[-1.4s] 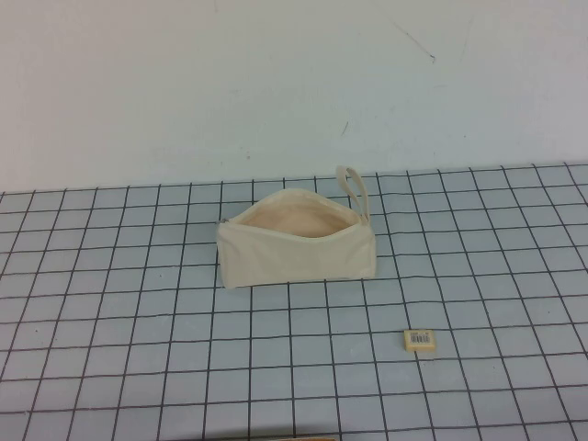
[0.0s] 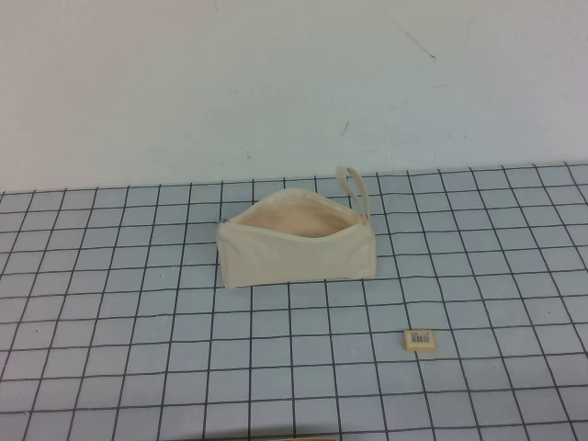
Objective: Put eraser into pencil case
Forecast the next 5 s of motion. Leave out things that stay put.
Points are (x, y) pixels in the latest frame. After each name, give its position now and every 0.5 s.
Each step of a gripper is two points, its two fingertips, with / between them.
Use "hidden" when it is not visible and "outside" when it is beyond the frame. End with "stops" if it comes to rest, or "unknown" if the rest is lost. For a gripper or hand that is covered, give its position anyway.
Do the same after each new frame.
robot's right gripper: outside outside outside outside (509, 370)/(521, 325) (425, 369)/(427, 326) (423, 363)/(420, 324) (430, 358)/(429, 343) (305, 173)/(312, 159) (310, 171)/(322, 152) outside

